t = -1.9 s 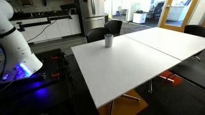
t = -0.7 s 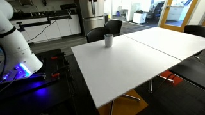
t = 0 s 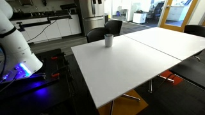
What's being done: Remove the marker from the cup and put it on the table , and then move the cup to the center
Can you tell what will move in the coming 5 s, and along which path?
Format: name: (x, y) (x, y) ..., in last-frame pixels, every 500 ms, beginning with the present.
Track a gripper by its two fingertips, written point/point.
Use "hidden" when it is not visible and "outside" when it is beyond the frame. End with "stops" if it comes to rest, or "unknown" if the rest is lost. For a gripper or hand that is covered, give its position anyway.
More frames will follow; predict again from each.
gripper: (101, 4)/(95, 4) (97, 7)/(95, 6) (98, 9)/(96, 8) (98, 12)/(97, 10) (100, 18)/(100, 15) (100, 24)/(101, 19) (101, 27)/(102, 23) (101, 30)/(102, 27) (102, 34)/(104, 31) (105, 35)/(107, 32) (106, 35)/(107, 33)

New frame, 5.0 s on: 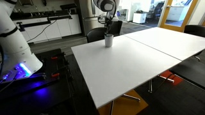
teal marker: (109, 40) (109, 40) (109, 40) (109, 40) (109, 39) (107, 33) (103, 29) (98, 33) (98, 37) (99, 42) (98, 47)
gripper: (106, 35)/(107, 33) (106, 35)/(107, 34) (105, 36)/(107, 34) (106, 36)/(106, 35) (106, 34)/(106, 34) (104, 27)/(104, 27) (99, 23)/(100, 23) (93, 26)/(94, 26) (91, 32)/(92, 32) (93, 37)/(94, 37) (96, 39)/(96, 39)

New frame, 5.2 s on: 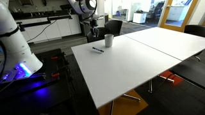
gripper: (95, 40)/(97, 39) (94, 38)/(97, 38) (98, 34)/(100, 32) (103, 33)/(103, 30) (106, 32)/(105, 29) (108, 35)/(107, 32) (109, 38)/(107, 35) (109, 38)/(107, 35) (110, 39)/(108, 36) (110, 41)/(109, 38) (110, 41)/(109, 40)

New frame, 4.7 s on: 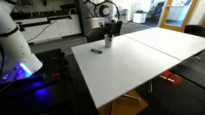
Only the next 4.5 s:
white mug: (109, 41) (109, 41) (110, 41) (114, 42) (118, 45) (119, 46) (121, 48) stops
gripper: (110, 41)/(109, 39) (110, 41)/(110, 40) (111, 41)/(110, 40) (114, 42)/(114, 42) (118, 45)/(118, 45) (121, 47)/(121, 47) (122, 47)/(122, 46) (122, 43)/(122, 40) (120, 37)/(120, 34) (115, 29)/(115, 25)

